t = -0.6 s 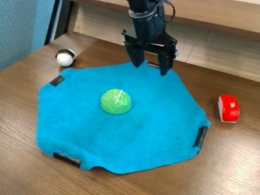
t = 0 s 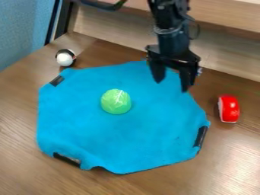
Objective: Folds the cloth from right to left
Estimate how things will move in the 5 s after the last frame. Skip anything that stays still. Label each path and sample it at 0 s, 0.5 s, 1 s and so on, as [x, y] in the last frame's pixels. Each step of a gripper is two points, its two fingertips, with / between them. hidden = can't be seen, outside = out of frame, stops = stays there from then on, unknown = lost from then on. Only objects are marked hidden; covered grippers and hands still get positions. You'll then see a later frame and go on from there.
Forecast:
blue cloth: [119, 116] [119, 116] [119, 116] [119, 116] [119, 116] [117, 115] [111, 111] [105, 107] [98, 104] [92, 102] [86, 107]
black robot gripper: [158, 83]/[184, 92] [171, 99]/[199, 110] [184, 115]/[214, 129] [189, 127]/[215, 141] [190, 134]/[207, 143] [194, 131]/[200, 133] [179, 113]/[184, 114] [147, 95]/[153, 95] [116, 77]/[121, 76] [88, 66]/[94, 65] [74, 83]/[80, 82]

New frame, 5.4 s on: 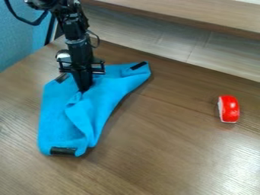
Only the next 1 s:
blue cloth: [83, 103] [90, 109] [93, 112]
black robot gripper: [82, 92]/[87, 90] [83, 91]/[98, 92] [80, 73]/[108, 75]

